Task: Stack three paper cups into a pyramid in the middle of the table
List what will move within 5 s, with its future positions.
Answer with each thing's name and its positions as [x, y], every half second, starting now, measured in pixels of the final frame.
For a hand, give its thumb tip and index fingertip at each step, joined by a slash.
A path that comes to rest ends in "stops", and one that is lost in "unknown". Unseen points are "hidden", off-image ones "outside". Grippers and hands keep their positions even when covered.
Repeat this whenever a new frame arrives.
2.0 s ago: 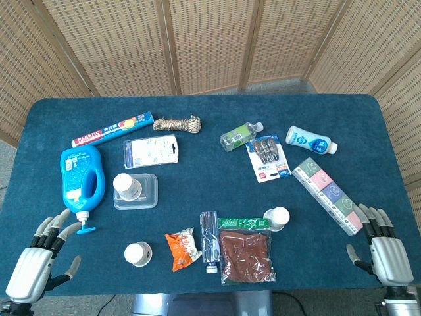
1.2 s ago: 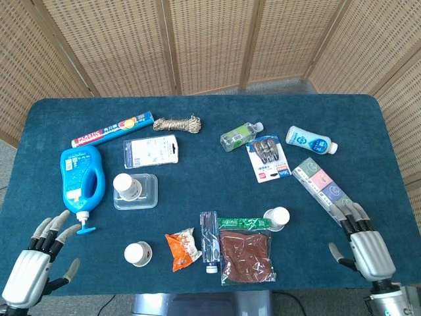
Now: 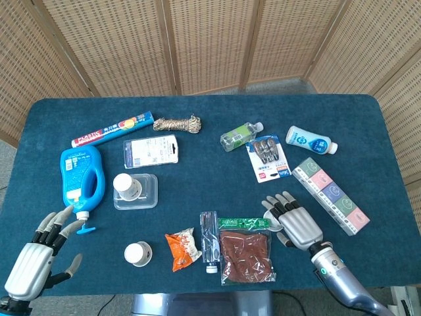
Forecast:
white paper cup: [277, 219] [277, 219] [276, 217] [275, 216] [275, 215] [262, 210] [239, 206] [225, 197] [223, 189] [220, 188] [219, 185]
left robot hand: [81, 255]/[84, 222] [77, 256]/[80, 222] [77, 256]/[80, 223] [78, 256]/[80, 223] [79, 255]/[81, 223] [80, 256]/[82, 223] [77, 255]/[79, 222] [74, 255]/[77, 222] [72, 255]/[74, 223] stops
right robot hand: [278, 234]/[262, 202] [276, 230]/[261, 201] [272, 226]/[263, 210] [271, 224]/[263, 211] [270, 222]/[262, 211] [258, 218]/[251, 208] [237, 212]/[228, 204] [221, 202]/[214, 195] [217, 193]/[212, 188] [214, 193]/[208, 187] [221, 198]/[209, 180]

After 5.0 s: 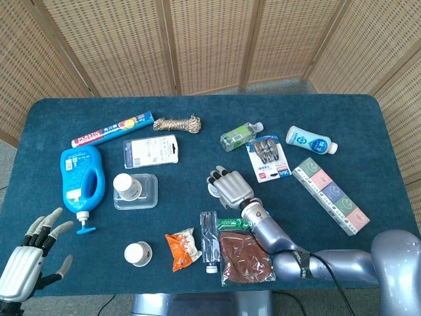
white paper cup: [128, 187] [128, 187] [128, 187] [128, 187] [128, 187] [128, 187] [128, 187] [128, 188] [128, 188] [145, 180] [168, 180]
left robot hand: [71, 256]/[72, 223] [76, 253]/[79, 220] [80, 246]/[85, 211] [91, 227]/[99, 190] [106, 209]/[116, 174] [125, 199]/[135, 166] [129, 197]/[139, 169] [132, 195]/[138, 180] [134, 191]/[137, 184] [152, 184]/[153, 177] [176, 184]/[177, 177]
right robot hand: [220, 197]/[208, 181] [236, 200]/[221, 174] [254, 203]/[239, 174] [285, 203]/[274, 171] [300, 209]/[290, 175] [312, 212]/[304, 178] [316, 214]/[309, 180] [317, 216]/[310, 181] [318, 216]/[312, 182] [316, 217]/[309, 182] [318, 221]/[312, 185]

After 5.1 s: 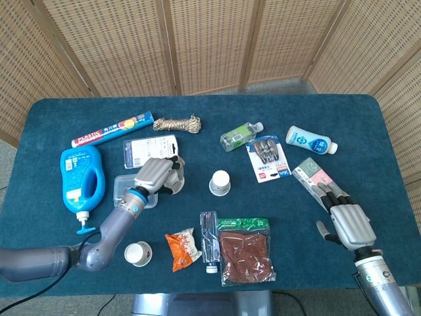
white paper cup: [172, 180] [183, 182] [192, 182] [197, 184] [200, 184] [201, 183] [201, 182] [200, 181] [203, 181] stops
left robot hand: [180, 184]/[182, 177] [190, 185]/[192, 179] [199, 186]/[201, 180] [205, 188]/[207, 181] [207, 189]/[209, 180] [207, 190]/[211, 179] [204, 191]/[211, 178] [202, 191]/[209, 177] [206, 192]/[212, 176] [205, 194]/[213, 172] [200, 195]/[210, 165]
right robot hand: [318, 222]/[312, 186] [321, 222]/[315, 186] [324, 223]/[319, 186] [327, 223]/[322, 186] [329, 223]/[325, 186] stops

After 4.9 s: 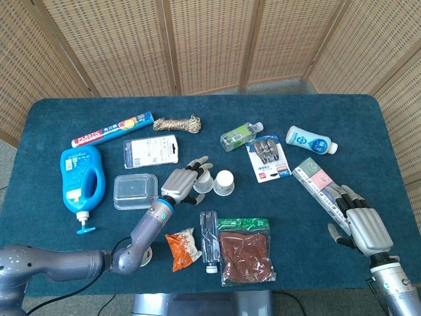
white paper cup: [138, 254] [138, 254] [138, 254] [138, 254] [138, 254] [138, 254] [138, 254] [139, 238] [152, 202] [185, 174] [216, 173]
left robot hand: [203, 195]/[212, 165] [188, 197]/[201, 163] [145, 231]/[168, 198] [122, 257]/[149, 226] [116, 266]/[140, 236] [124, 265]/[146, 238] [129, 263]/[146, 241] [129, 249]/[143, 229] [142, 213]/[155, 192] [176, 183]/[189, 162] [205, 182]/[220, 162]
right robot hand: [330, 224]/[326, 187] [329, 221]/[326, 184] [322, 217]/[319, 181] [322, 219]/[318, 183] [323, 221]/[320, 185] [325, 221]/[323, 185] [327, 222]/[325, 186] [326, 222]/[324, 186] [323, 223]/[321, 187] [326, 227]/[323, 190] [331, 229]/[331, 193]

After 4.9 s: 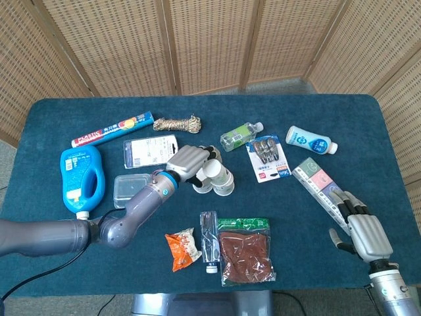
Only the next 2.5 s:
left robot hand: [205, 182]/[220, 161] [206, 181]/[218, 162] [207, 181]/[219, 162] [208, 178]/[220, 155] [201, 169]/[216, 134] [135, 189]/[144, 148]
right robot hand: [331, 229]/[330, 193] [333, 229]/[332, 192] [335, 229]/[334, 192] [336, 229]/[336, 192] [339, 228]/[339, 190] [341, 221]/[340, 184]

